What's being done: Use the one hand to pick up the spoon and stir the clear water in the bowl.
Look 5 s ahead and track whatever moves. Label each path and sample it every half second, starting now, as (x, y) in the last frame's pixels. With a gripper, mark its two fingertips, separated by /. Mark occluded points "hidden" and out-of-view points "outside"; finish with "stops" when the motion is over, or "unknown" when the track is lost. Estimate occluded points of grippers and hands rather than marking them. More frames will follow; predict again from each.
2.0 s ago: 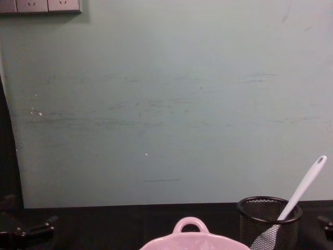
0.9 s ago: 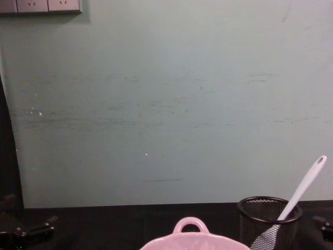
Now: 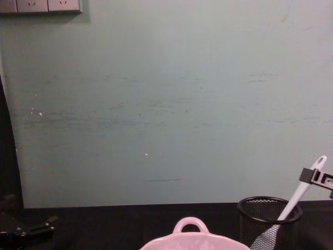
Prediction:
white silicone spatula: (284, 215) (284, 215) (284, 215) (284, 214) (285, 213) (284, 208) (284, 155) (266, 111) (221, 132) (224, 190) (225, 226)
right gripper: (302, 174)/(332, 169) (293, 171)/(330, 171) (285, 168)/(327, 172) (292, 172)/(316, 174) (299, 177)/(306, 176) (300, 168)/(306, 167) (292, 110)/(298, 111) (268, 65)/(274, 67) (219, 81)/(225, 82) (218, 140)/(224, 138) (218, 179)/(225, 175)

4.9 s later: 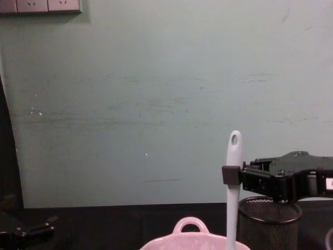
white silicone spatula: (232, 221) (198, 235) (179, 222) (196, 214) (201, 232) (194, 231) (179, 219) (203, 215) (227, 220) (224, 234) (200, 245)
right gripper: (225, 175)/(232, 171) (193, 188)/(199, 184) (173, 179)/(180, 176) (188, 174)/(196, 170) (194, 188)/(202, 184) (186, 188)/(194, 184) (167, 180)/(175, 176) (191, 175)/(199, 172) (216, 178)/(225, 174) (216, 190)/(224, 184) (195, 201)/(203, 195)

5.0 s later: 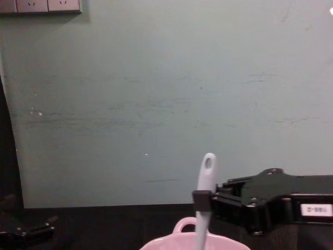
white silicone spatula: (200, 245) (195, 228) (189, 210) (188, 224) (187, 239) (189, 222) (195, 210) (209, 218) (184, 234) (168, 219) (200, 207)
right gripper: (195, 201)/(203, 195) (189, 186)/(197, 182) (182, 172)/(190, 169) (182, 183)/(190, 179) (182, 194)/(190, 190) (182, 181)/(190, 177) (186, 171)/(194, 168) (201, 177)/(210, 173) (178, 185)/(187, 182) (160, 180)/(169, 177) (188, 168)/(197, 165)

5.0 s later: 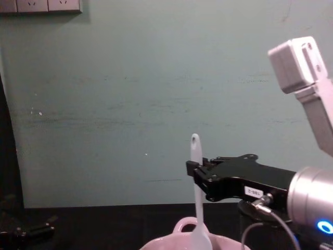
white silicone spatula: (200, 207) (205, 219) (174, 226) (160, 223) (184, 221) (209, 218) (189, 221) (163, 217) (199, 200) (214, 218) (178, 225)
right gripper: (188, 168)/(197, 165) (193, 178)/(202, 174) (165, 182)/(173, 178) (152, 179)/(160, 176) (176, 178)/(184, 175) (200, 176)/(208, 173) (180, 178)/(188, 175) (155, 177)/(163, 174) (189, 161)/(198, 158) (204, 177)/(212, 173) (173, 180)/(182, 177)

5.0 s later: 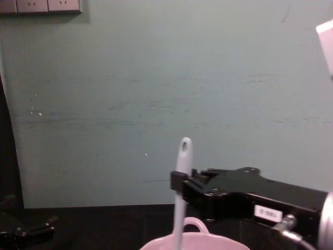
white silicone spatula: (178, 225) (195, 215) (211, 205) (234, 187) (258, 169) (281, 151) (282, 166) (283, 181) (281, 197) (279, 207) (281, 211)
right gripper: (173, 180)/(182, 177) (188, 173)/(197, 170) (203, 166)/(211, 164) (233, 144)/(241, 143) (262, 122)/(271, 122) (292, 101)/(300, 101) (293, 117)/(301, 117) (294, 133)/(302, 133) (293, 149)/(301, 149) (291, 160)/(299, 159) (293, 163)/(301, 162)

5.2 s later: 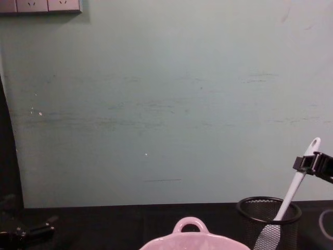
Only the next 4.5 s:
white silicone spatula: (282, 211) (284, 213) (285, 214) (286, 215) (291, 213) stops
right gripper: (295, 163)/(303, 162) (299, 166)/(307, 165) (303, 169)/(311, 168) (304, 170)/(312, 169) (302, 168)/(316, 170) (292, 162)/(329, 172) (292, 155)/(330, 165) (323, 142)/(332, 154) outside outside

